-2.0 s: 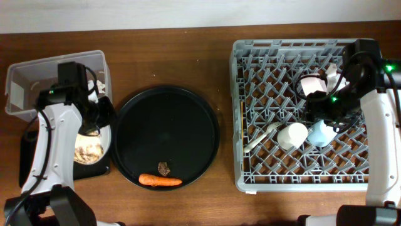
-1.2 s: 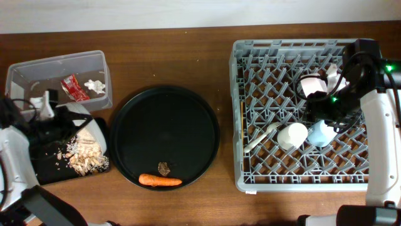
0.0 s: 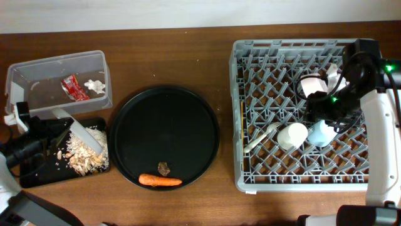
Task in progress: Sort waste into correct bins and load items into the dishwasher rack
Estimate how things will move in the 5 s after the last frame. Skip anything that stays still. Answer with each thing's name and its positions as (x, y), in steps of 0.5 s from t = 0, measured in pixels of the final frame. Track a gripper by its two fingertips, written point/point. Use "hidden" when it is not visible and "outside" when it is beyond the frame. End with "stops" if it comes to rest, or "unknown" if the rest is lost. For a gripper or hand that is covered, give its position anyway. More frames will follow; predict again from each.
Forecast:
white plate: (78, 131) (138, 116) (240, 72) (262, 88) (253, 94) stops
robot's left gripper: (73, 120)/(73, 120) (138, 112)/(138, 112) (241, 88)/(241, 88) (275, 91)/(275, 91) (237, 91)/(250, 89) (173, 113)/(195, 104) (141, 156)/(167, 140) (153, 168)/(175, 159) (157, 170)/(167, 166) (156, 160)/(159, 159) (71, 152)/(73, 149)
robot's right gripper: (304, 119)/(327, 123) (304, 119)/(327, 123) (340, 129)/(366, 139) stops

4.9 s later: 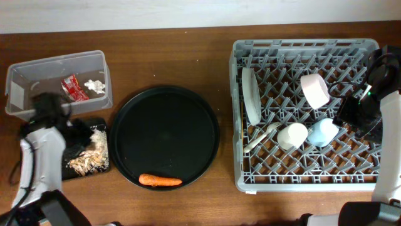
orange carrot: (160, 181) (160, 181) (160, 181) (160, 181) (161, 175) (161, 169) (163, 167) (150, 160) (115, 161) (76, 164) (67, 173)
robot's left gripper: (87, 145)/(89, 143) (67, 160)/(69, 157) (75, 164)/(85, 150) (151, 170)/(165, 161) (159, 186)/(172, 175) (151, 177)/(164, 166) (153, 173)/(164, 163) (149, 167)/(154, 163) (93, 151)/(97, 144) (61, 166)/(64, 159) (62, 179)/(73, 156)

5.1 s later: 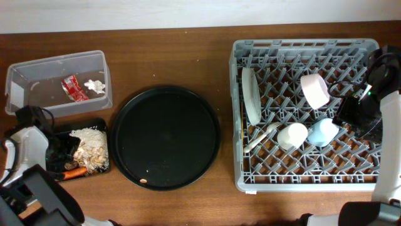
robot's left gripper: (64, 177)/(76, 153) (122, 137)/(151, 129) (103, 146)/(134, 140) (99, 159)/(134, 155) (99, 159)/(134, 155) (99, 159)/(134, 156) (99, 159)/(134, 156) (99, 159)/(134, 156) (98, 161)/(133, 158) (104, 137)/(140, 140) (109, 141)/(143, 145)
robot's right gripper: (338, 126)/(364, 137) (291, 115)/(319, 120) (278, 115)/(311, 115) (290, 151)/(326, 149) (290, 153)/(326, 152) (285, 141)/(319, 137) (278, 139)/(310, 134) stops

